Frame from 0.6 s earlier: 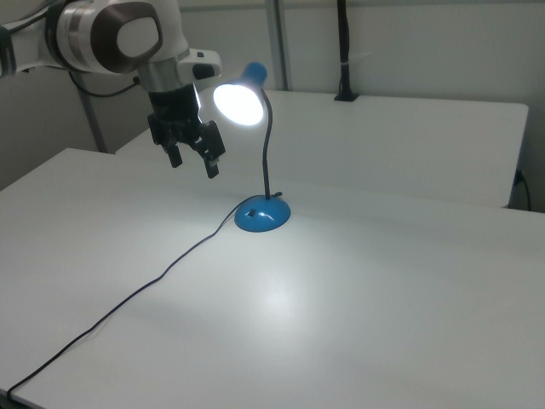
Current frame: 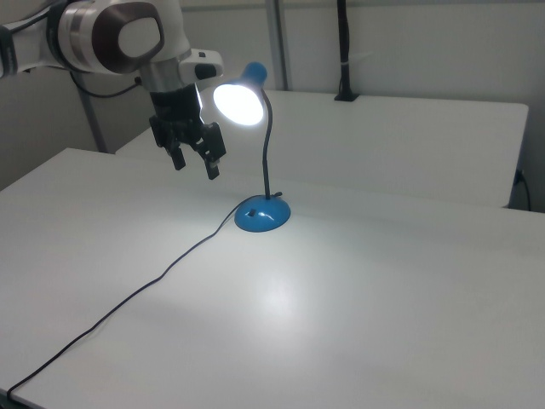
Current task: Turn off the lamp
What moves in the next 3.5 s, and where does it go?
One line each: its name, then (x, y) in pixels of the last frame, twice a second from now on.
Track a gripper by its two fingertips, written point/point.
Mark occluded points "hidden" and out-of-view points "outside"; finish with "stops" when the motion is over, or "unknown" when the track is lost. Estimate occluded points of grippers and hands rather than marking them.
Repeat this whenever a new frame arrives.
robot gripper: (214, 176)/(181, 167) (225, 184)/(202, 177) (237, 191)/(224, 187) (249, 198)/(245, 197) (250, 205)/(247, 204) (251, 210)/(247, 209) (252, 214)/(249, 213) (240, 226)/(237, 225)

